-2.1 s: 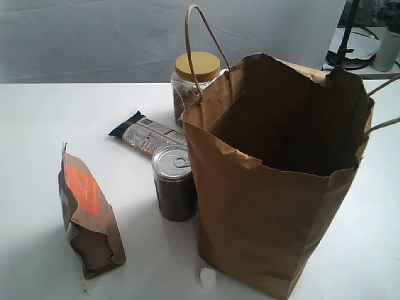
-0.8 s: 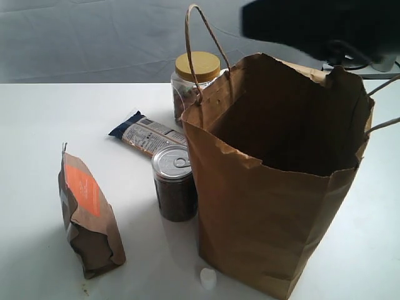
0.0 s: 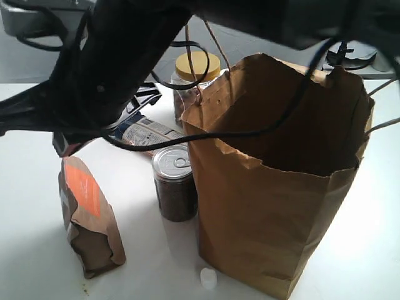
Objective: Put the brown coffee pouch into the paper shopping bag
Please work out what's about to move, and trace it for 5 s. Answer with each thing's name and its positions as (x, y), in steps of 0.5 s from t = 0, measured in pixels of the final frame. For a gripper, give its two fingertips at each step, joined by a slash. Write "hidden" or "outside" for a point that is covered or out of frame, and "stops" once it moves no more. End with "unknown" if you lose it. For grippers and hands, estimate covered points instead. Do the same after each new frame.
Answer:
brown coffee pouch with orange label: (89, 216) (89, 216) (89, 216) (85, 218) (70, 188) (64, 57) hidden (316, 50) (322, 84) (279, 181) (276, 183)
robot's right gripper: (60, 151)/(60, 151) (52, 192)/(86, 182) (20, 172)/(76, 160) (58, 221)/(89, 213) (47, 190)/(60, 185) (15, 31)/(35, 26) outside (316, 20)/(332, 14) (317, 86)/(332, 79) (312, 71)/(353, 54) outside

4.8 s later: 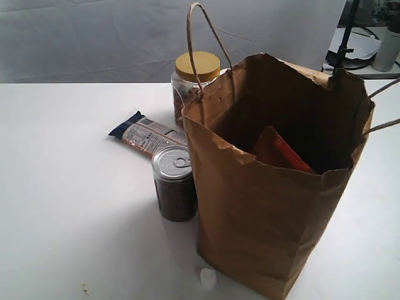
robot's right gripper: outside outside outside (354, 269)/(354, 268) outside outside outside outside outside stops

